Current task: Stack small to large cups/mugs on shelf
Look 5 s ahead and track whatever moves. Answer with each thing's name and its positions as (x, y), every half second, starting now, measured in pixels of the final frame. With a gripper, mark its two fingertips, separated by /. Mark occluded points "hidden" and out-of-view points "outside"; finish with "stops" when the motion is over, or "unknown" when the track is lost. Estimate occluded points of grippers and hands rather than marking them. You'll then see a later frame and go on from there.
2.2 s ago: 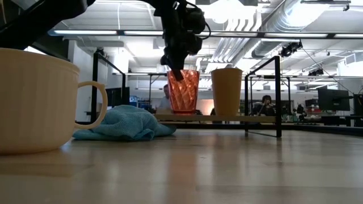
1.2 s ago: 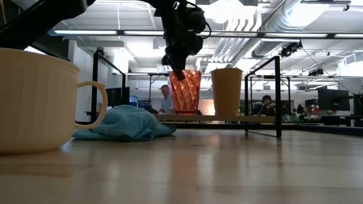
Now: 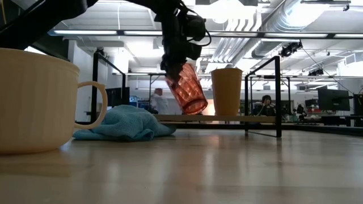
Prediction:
red translucent textured cup: (187, 89) (185, 89) (186, 92) (181, 91) (180, 89) (183, 88) (186, 84) (186, 74) (178, 84) (174, 89) (174, 89)
robot's left gripper: (178, 84)/(179, 83) (177, 83)/(177, 83) (171, 84)/(171, 84) (164, 82)/(164, 82) (170, 73)/(170, 73) (171, 72)/(171, 72) (171, 69)/(171, 69) (172, 59)/(172, 59) (164, 69)/(164, 69) stops

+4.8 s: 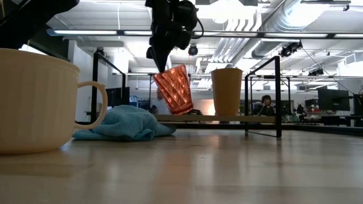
robot's left gripper: (164, 70)/(164, 70) (164, 69)/(164, 69) (164, 69)/(164, 69) (164, 69)/(164, 69) (163, 70)/(164, 69) (163, 70)/(164, 68) (162, 69)/(163, 67) (160, 34)/(161, 31) outside outside outside

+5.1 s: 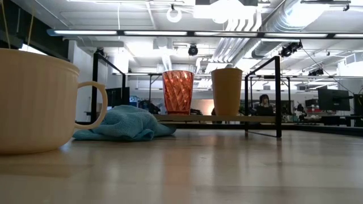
robot's left gripper: outside outside outside outside outside outside outside outside outside (18, 61)/(27, 58) (11, 82)/(20, 79)
robot's right gripper: outside outside outside/(202, 8) (189, 8)/(180, 18) (155, 11)/(147, 21) (126, 30)/(120, 40) (111, 62)/(107, 71) (105, 65)/(102, 73) (102, 31)/(98, 44) (103, 29)/(99, 42) (106, 26)/(101, 40)

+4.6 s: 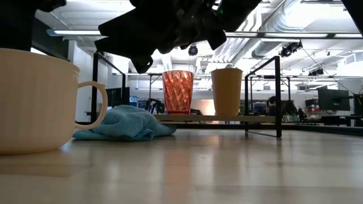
cream mug with handle: (39, 101) (33, 99) (36, 99) (75, 103) (99, 105) (101, 105) (103, 105) (104, 105) (104, 105) (109, 105) (122, 106)
robot's left gripper: (24, 63)/(32, 60) (11, 87)/(20, 83) (7, 86)/(8, 86) (76, 90)/(76, 90) (104, 88)/(106, 85) (83, 69)/(87, 61) (28, 31)/(34, 16) (17, 34)/(29, 17) (36, 71)/(54, 56) (56, 80)/(73, 71) (73, 91)/(88, 84)
robot's right gripper: (103, 29)/(99, 42) (107, 27)/(101, 41) (128, 11)/(120, 25) outside/(154, 4) (181, 13)/(170, 25) (194, 59)/(184, 69) (184, 54)/(172, 65) (176, 79)/(166, 87) (176, 84)/(166, 93) (170, 73)/(159, 83) (163, 65)/(152, 76)

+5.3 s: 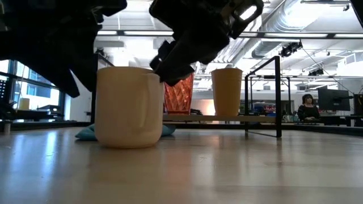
cream mug with handle: (129, 107) (130, 107) (126, 107) (125, 107) (122, 106) (127, 106) (144, 107) (149, 106) stops
robot's left gripper: (84, 93)/(99, 89) (82, 89)/(98, 80) (83, 88)/(98, 81) (63, 81)/(79, 70) (72, 74)/(89, 60) (72, 89)/(89, 77) (98, 93)/(114, 83) (101, 93)/(117, 82) (103, 87)/(120, 72) (101, 89)/(117, 76) (97, 92)/(113, 82)
robot's right gripper: (170, 68)/(158, 80) (177, 76)/(165, 87) (157, 56)/(147, 68) (168, 53)/(157, 66) (168, 81)/(161, 87) (173, 82)/(166, 88) (188, 81)/(178, 89) (197, 87)/(187, 95) (204, 94)/(194, 102) (210, 90)/(198, 98) (195, 77)/(183, 87)

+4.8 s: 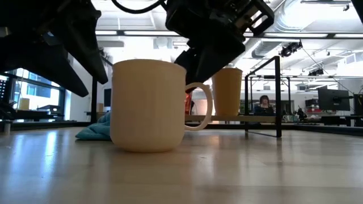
cream mug with handle: (152, 105) (151, 105) (148, 105) (134, 104) (130, 105) (131, 104) (146, 105) (144, 104) (142, 104) stops
robot's left gripper: (96, 92)/(112, 81) (88, 89)/(106, 74) (70, 93)/(87, 78) (80, 91)/(96, 77) (77, 94)/(93, 83) (64, 81)/(82, 69) (95, 48)/(111, 34) (97, 54)/(112, 41) (94, 56)/(109, 45) (78, 56)/(93, 45) (43, 48)/(59, 35)
robot's right gripper: (198, 79)/(187, 89) (196, 78)/(184, 88) (193, 75)/(181, 85) (177, 65)/(167, 76) (166, 69)/(159, 79) (182, 85)/(175, 93) (180, 82)/(173, 92) (195, 91)/(185, 99) (189, 86)/(178, 94) (185, 82)/(175, 90) (184, 83)/(175, 90)

